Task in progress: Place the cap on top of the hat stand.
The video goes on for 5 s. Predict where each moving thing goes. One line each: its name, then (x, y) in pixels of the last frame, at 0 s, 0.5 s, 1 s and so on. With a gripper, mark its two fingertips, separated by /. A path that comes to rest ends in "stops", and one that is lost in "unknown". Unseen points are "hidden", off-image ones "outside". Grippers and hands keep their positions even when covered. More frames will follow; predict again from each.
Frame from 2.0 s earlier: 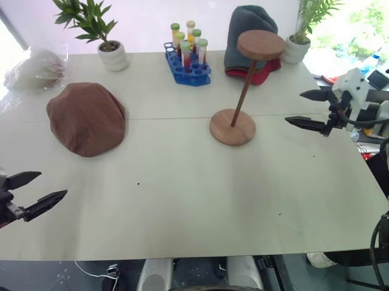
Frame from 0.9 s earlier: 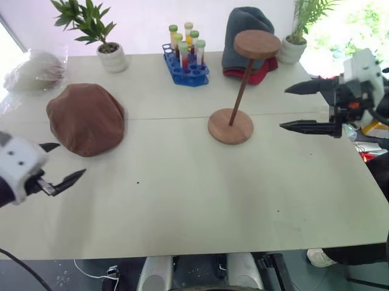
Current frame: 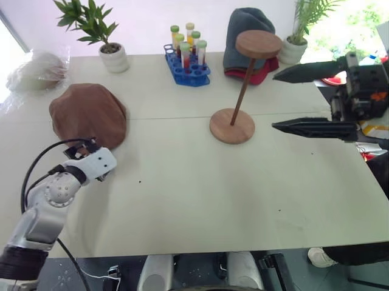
brown flat cap: (87, 119) (93, 118) (93, 115) (91, 113) (81, 87) (141, 12) (258, 6) (274, 38) (269, 50) (263, 58) (259, 65)
left gripper: (96, 138)/(110, 159) (101, 124)/(107, 145) (95, 116)/(100, 133) (94, 120)/(96, 126) (77, 92)/(79, 98) (116, 17)/(117, 24) (217, 0)/(218, 6) (249, 49)/(248, 54) (257, 54)/(255, 58) (228, 29)/(233, 61) (196, 4)/(210, 62)
right gripper: (272, 78)/(271, 125) (270, 73)/(267, 120) (269, 70)/(267, 117) (268, 70)/(265, 118) (272, 69)/(267, 114) (321, 43)/(305, 86) (345, 41)/(322, 81) (345, 35)/(324, 78) (338, 38)/(317, 80) (326, 53)/(307, 95) (313, 69)/(295, 110)

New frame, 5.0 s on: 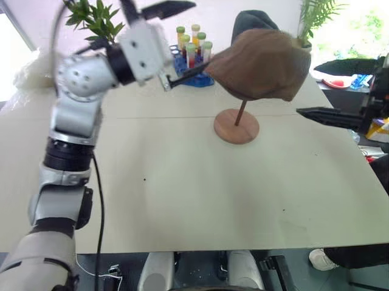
brown flat cap: (259, 65) (252, 65) (253, 65) (251, 64) (253, 60) (256, 56) (259, 56) (245, 61) (246, 62) (250, 62) (246, 63)
left gripper: (196, 4)/(210, 62) (150, 55)/(160, 89) (139, 58)/(137, 79) (147, 57)/(144, 81) (143, 43)/(141, 67) (128, 26)/(130, 51) (129, 27)/(131, 51) (128, 25)/(132, 50) (134, 28)/(137, 52) (140, 30)/(143, 53) (138, 30)/(141, 54)
right gripper: (313, 69)/(295, 110) (291, 73)/(272, 117) (229, 61)/(210, 105) (220, 64)/(208, 96) (226, 68)/(223, 79) (252, 55)/(250, 72) (267, 59)/(263, 76) (273, 64)/(258, 89) (278, 59)/(254, 93) (263, 68)/(264, 84) (263, 73)/(265, 89)

